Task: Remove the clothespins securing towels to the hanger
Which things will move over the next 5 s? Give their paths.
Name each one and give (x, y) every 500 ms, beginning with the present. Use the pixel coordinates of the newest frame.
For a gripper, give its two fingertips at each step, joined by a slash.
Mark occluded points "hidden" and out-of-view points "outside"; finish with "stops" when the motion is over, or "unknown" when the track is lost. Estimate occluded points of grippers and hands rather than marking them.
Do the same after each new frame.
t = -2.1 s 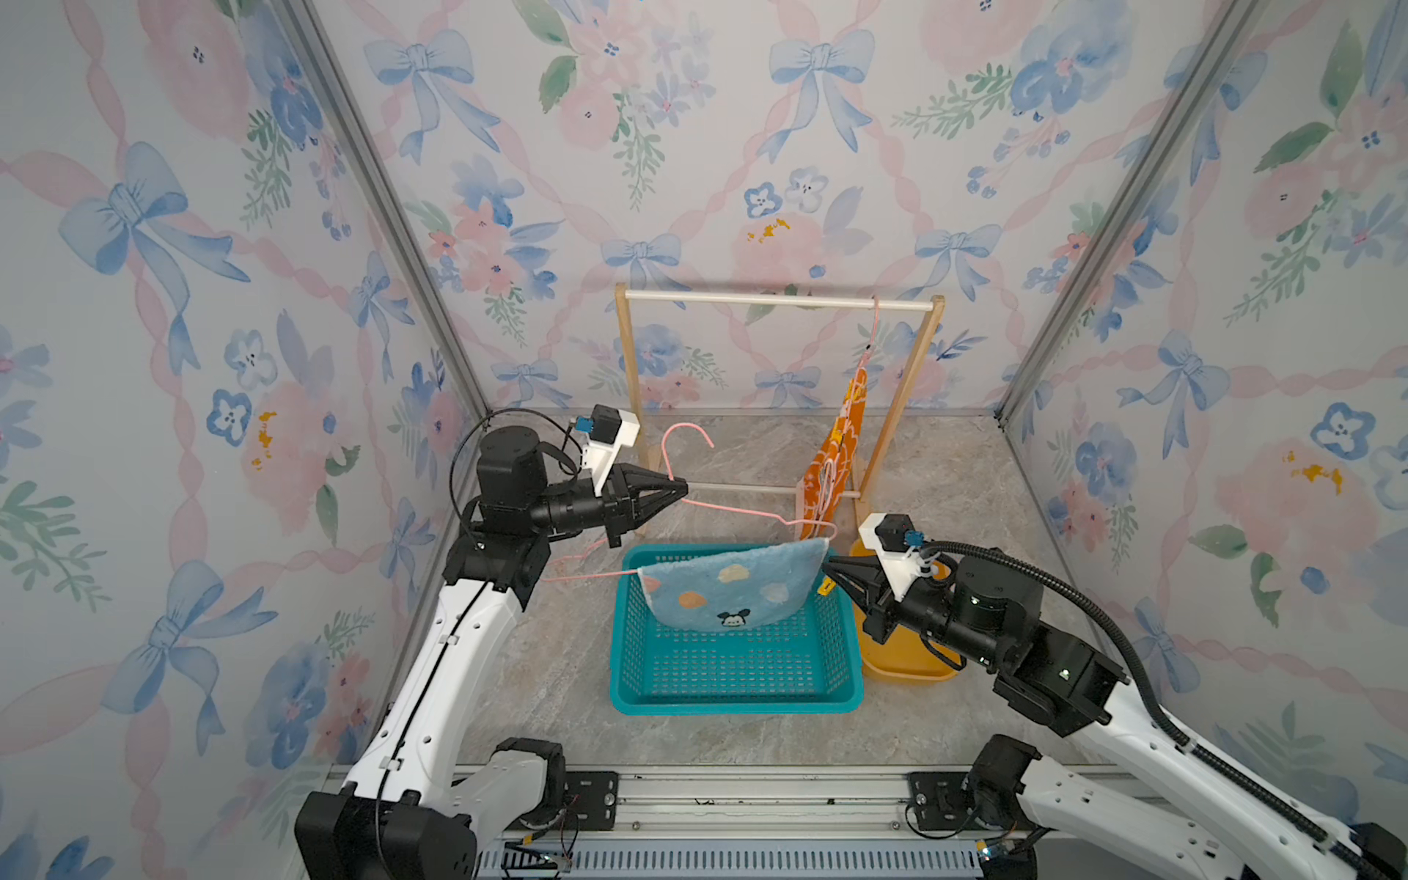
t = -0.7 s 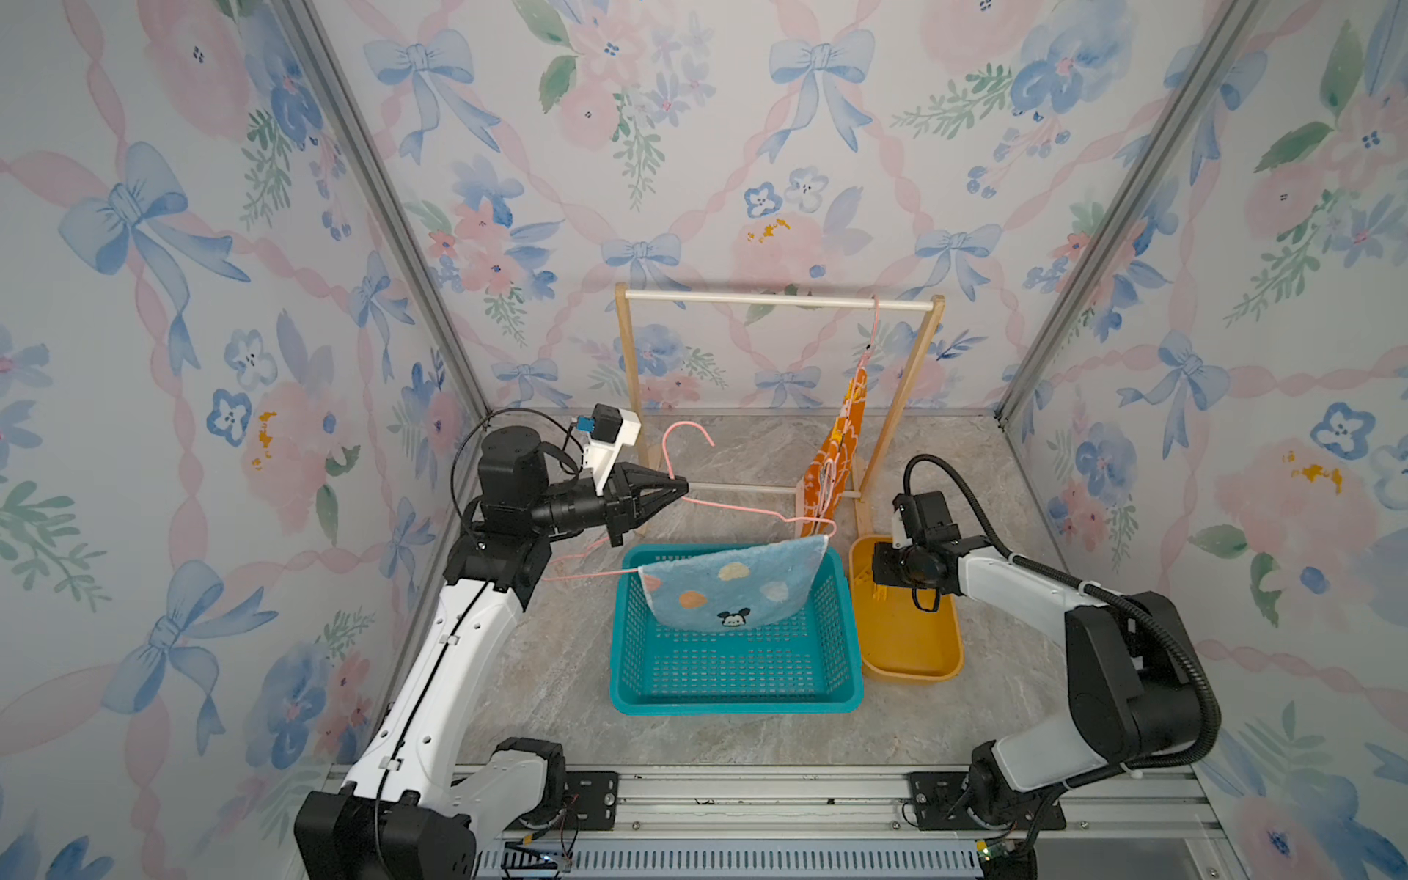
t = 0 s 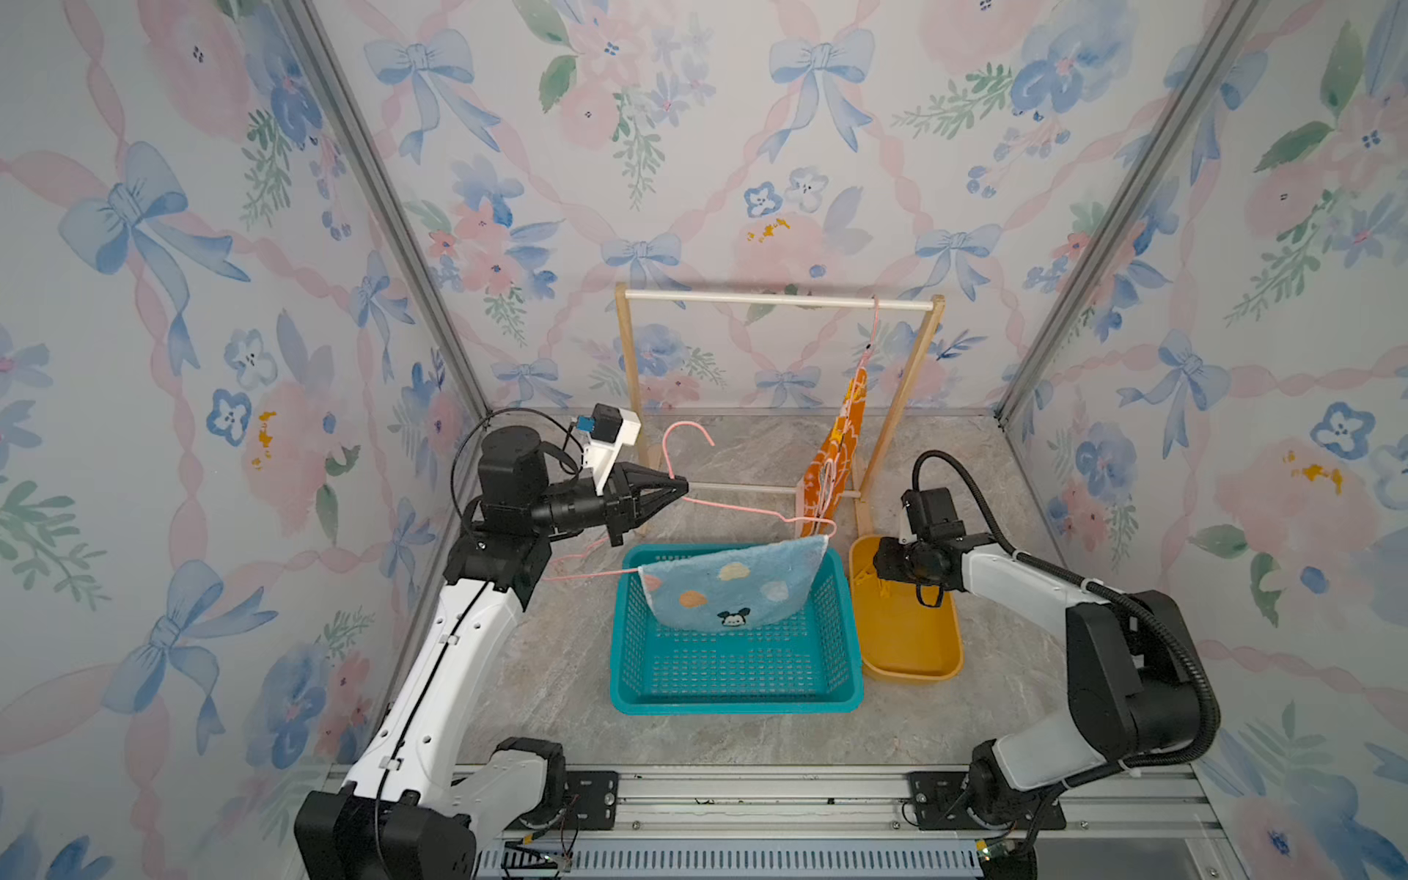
blue cartoon towel: (733, 587) (733, 587) (733, 587) (733, 587) (733, 587) (733, 587) (734, 587) (745, 587) (752, 586) (761, 583) (769, 577)
robot's right gripper: (876, 561)/(898, 565) (864, 537)/(888, 533) (853, 562)/(866, 554) (811, 568)/(819, 562) (814, 555)/(822, 549) (821, 549)/(832, 542) (825, 551)/(825, 550) (811, 555)/(812, 555) (777, 516)/(777, 515) (800, 478)/(801, 477) (783, 483)/(783, 482)

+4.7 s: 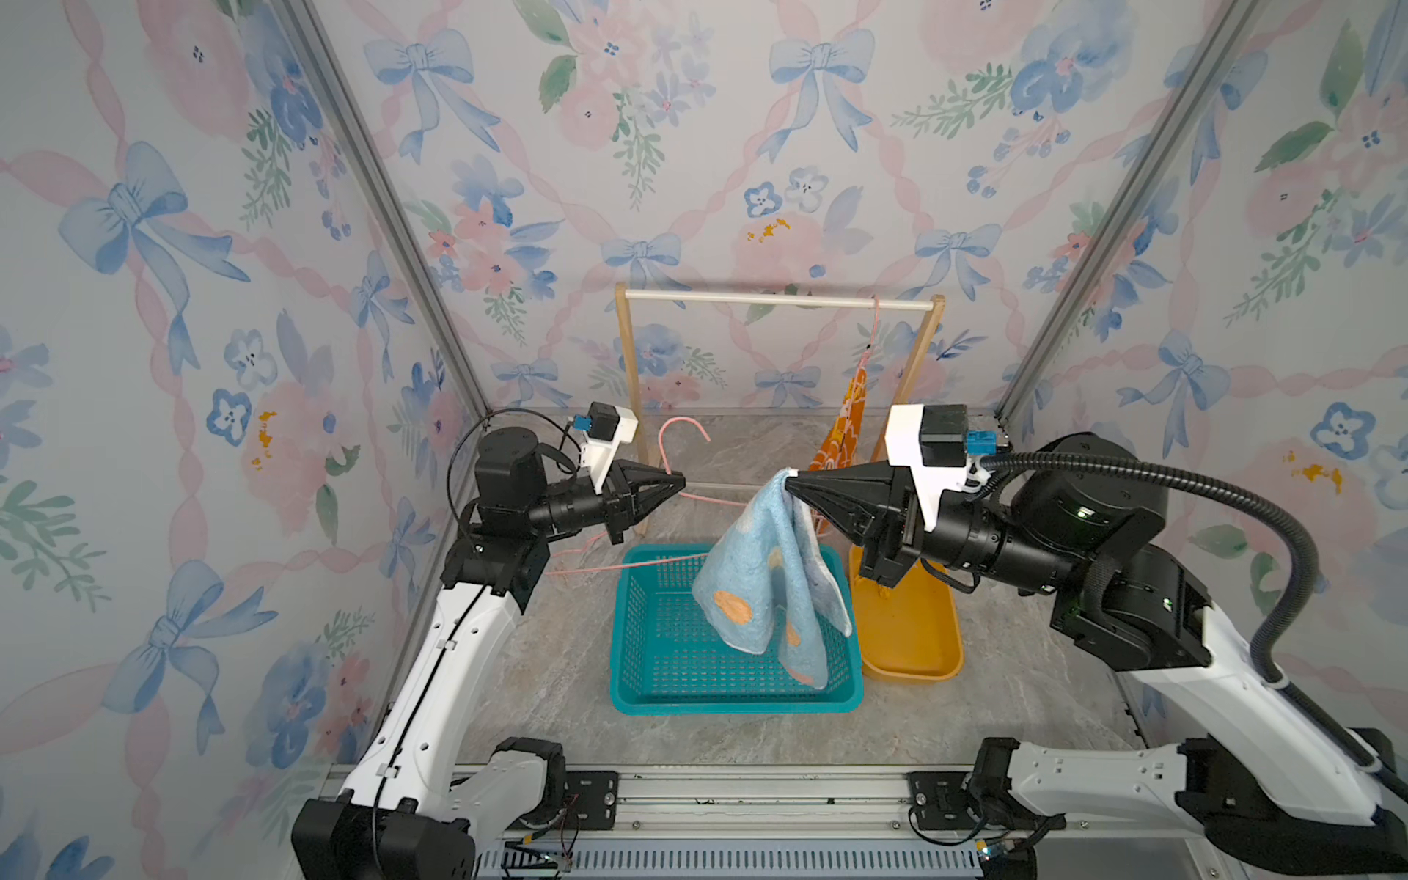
blue cartoon towel: (772, 583) (767, 574) (757, 584) (750, 597) (764, 617) (760, 634) stops
pink wire hanger: (689, 515) (687, 513) (686, 512) (686, 510) (686, 510) (684, 508) (675, 495) (664, 479) (640, 442) (634, 414) (651, 394)
yellow clothespin: (825, 455) (825, 455) (825, 455) (825, 455) (825, 455) (825, 455) (826, 438) stops
robot's left gripper: (680, 479)/(682, 481) (680, 477)/(682, 479) (680, 476)/(681, 478) (679, 476)/(681, 477) (679, 476)/(680, 477) (679, 475)/(680, 477) (668, 461)/(670, 462) (653, 444)/(654, 446) (627, 402)/(629, 404) (632, 360)/(635, 360) (650, 348)/(653, 349)
robot's right gripper: (789, 481)/(789, 480) (789, 480)/(790, 479) (805, 474)/(805, 473) (787, 519)/(787, 518) (763, 566)/(763, 565) (762, 597)/(764, 594) (759, 603)/(770, 592) (788, 591)/(803, 580) (828, 584)/(846, 576) stops

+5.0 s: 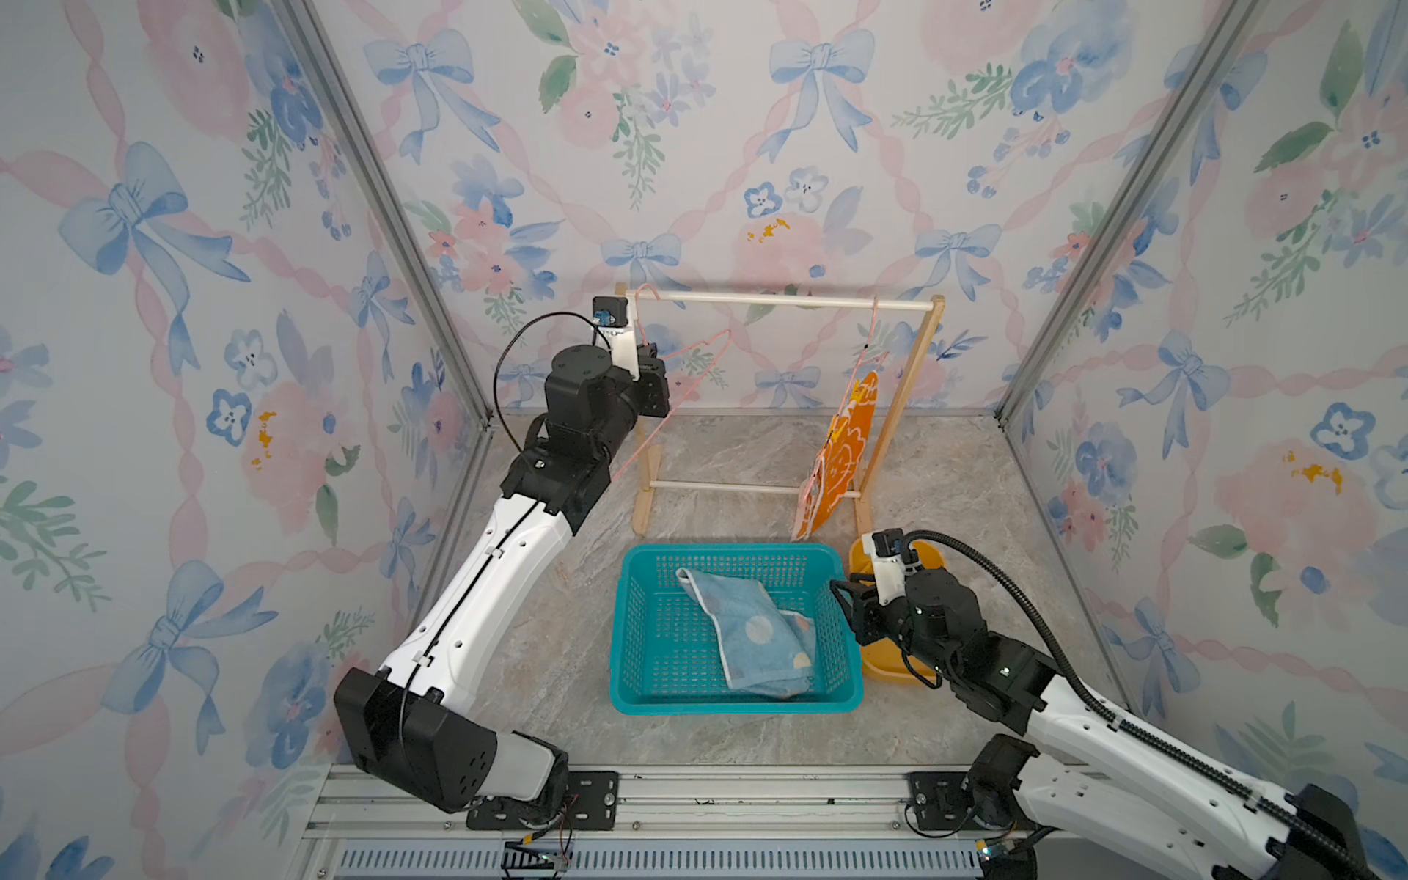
robot's left gripper: (650, 348)/(653, 349) (663, 337)/(666, 338) (667, 346)/(670, 347) (668, 354)/(671, 354) (660, 354)/(683, 357) (678, 341)/(708, 348) (774, 368)/(803, 383) (829, 362)/(861, 378) (846, 358)/(878, 374) (846, 355)/(876, 369) (849, 359)/(866, 366)
robot's right gripper: (833, 583)/(850, 577) (826, 583)/(844, 577) (826, 583)/(843, 577) (826, 583)/(843, 577) (829, 579)/(846, 574) (854, 572)/(872, 568) (882, 576)/(901, 574) (892, 583)/(910, 582) stops

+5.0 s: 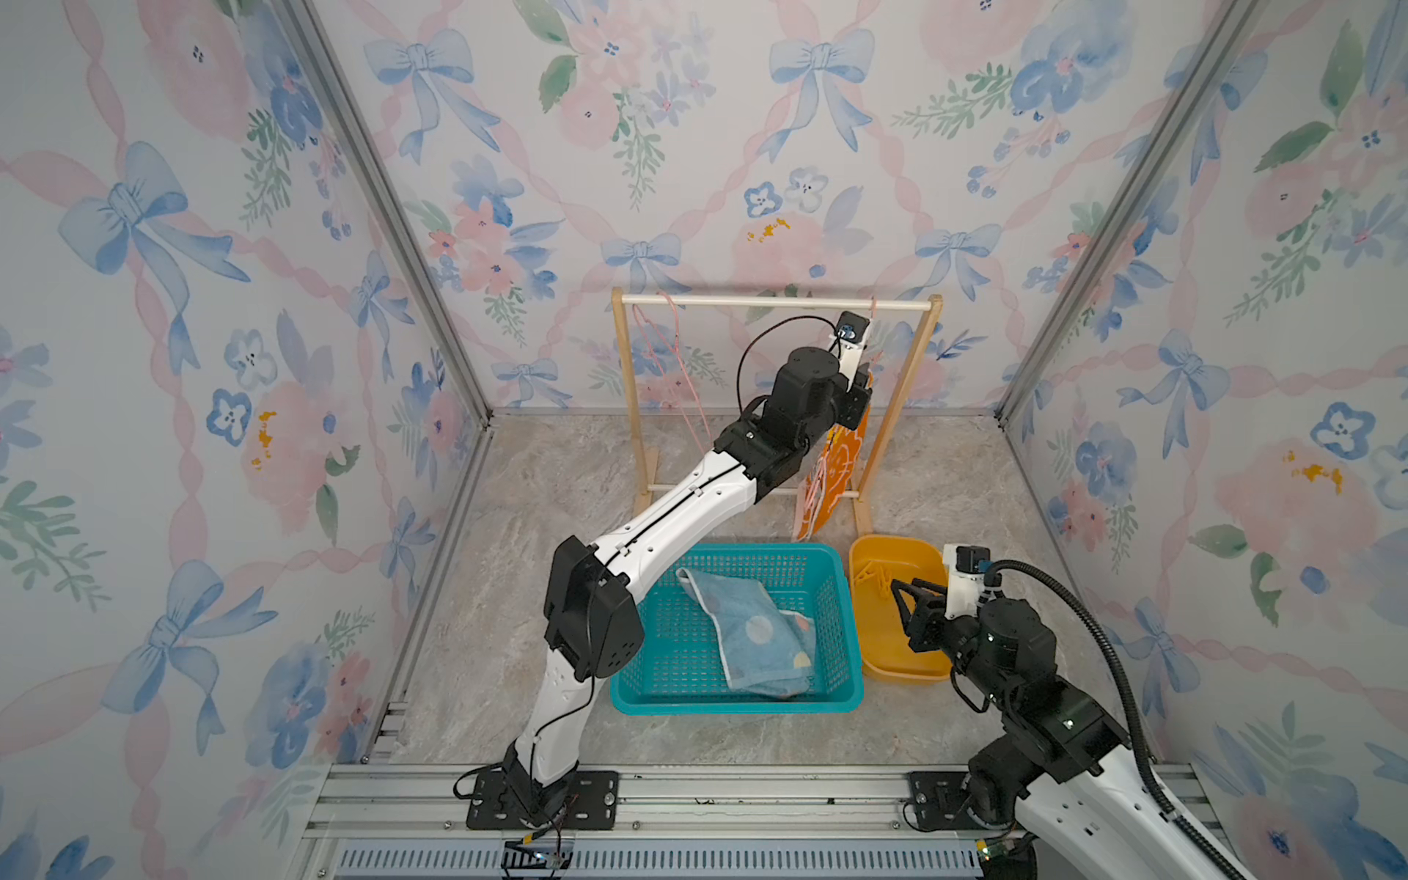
pink wire hanger: (843, 409) (843, 409) (843, 409) (843, 409) (846, 408) (842, 395) (817, 388) (774, 395) (739, 402) (726, 447) (719, 489)
orange patterned towel: (836, 455) (836, 455) (834, 455) (834, 455) (843, 452) (845, 439) (828, 439) (797, 459) (768, 475) (754, 523) (744, 568)
yellow clothespin: (834, 436) (834, 436) (832, 436) (829, 438) hidden hidden hidden (761, 438) (728, 451) (715, 496) (710, 537)
yellow clothespin: hidden hidden hidden hidden hidden hidden (852, 378) (817, 388) (788, 406) (782, 461) (781, 510)
robot's left gripper: (849, 359)/(866, 366) (854, 360)/(864, 365) (851, 357)/(863, 363) (854, 360)/(863, 364) (858, 361)/(860, 362) (851, 356)/(853, 357) (840, 332)/(842, 333) (775, 355)/(777, 356) (728, 372)/(730, 373) (717, 422)/(718, 424) (718, 458)/(719, 460)
robot's right gripper: (893, 584)/(911, 583) (893, 585)/(911, 584) (889, 584)/(907, 583) (891, 584)/(908, 583) (892, 584)/(909, 583) (892, 585)/(909, 584) (891, 585)/(908, 583) (884, 574)/(901, 570) (841, 566)/(856, 556) (803, 563)/(815, 547) (760, 566)/(770, 545)

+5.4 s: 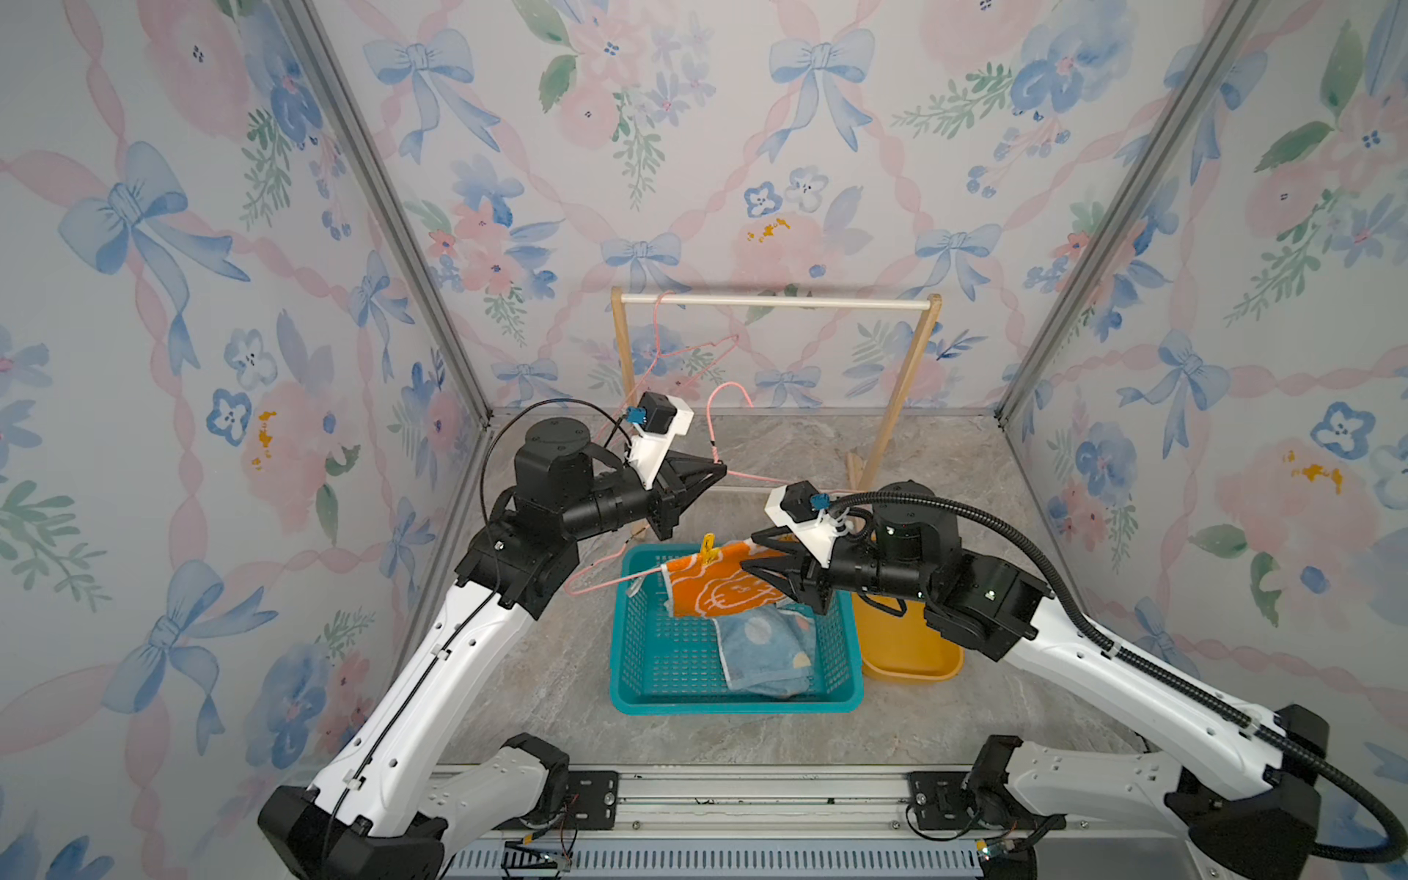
yellow clothespin: (708, 548) (710, 553) (712, 558) (714, 559) (715, 559) (714, 559) (712, 559) (713, 563) (733, 564) (779, 571) (849, 586)
robot's right gripper: (742, 565)/(751, 541) (722, 573)/(729, 545) (711, 571)/(718, 542) (707, 575)/(712, 546) (706, 572)/(710, 548) (706, 566)/(709, 554) (707, 562)/(708, 558) (707, 556)/(707, 553) (720, 544)/(720, 542) (781, 558)/(781, 556) (857, 567)/(858, 565)

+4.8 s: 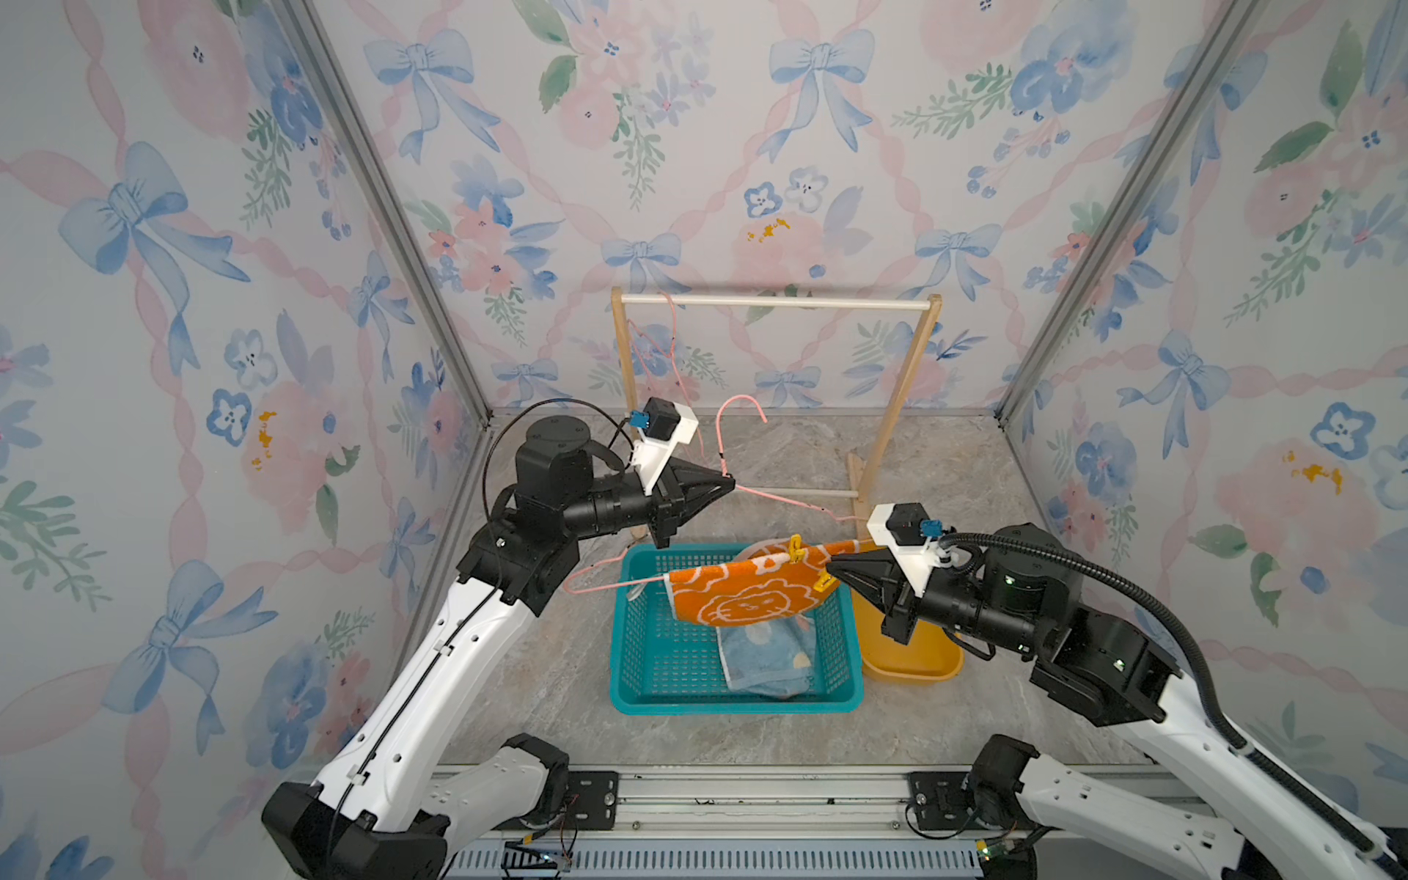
yellow clothespin: (825, 583) (884, 590) (903, 581) (900, 583) (895, 579) (891, 581) (891, 583) (891, 583) (891, 583) hidden hidden
robot's right gripper: (831, 561)/(831, 560) (894, 572)/(895, 571) (915, 579)/(918, 580) (908, 578)/(911, 579) (900, 567)/(907, 569) (893, 567)/(910, 572) (899, 554)/(919, 558) (904, 526)/(924, 523) (897, 532)/(917, 522) (865, 552)/(881, 534) (822, 569)/(835, 543)

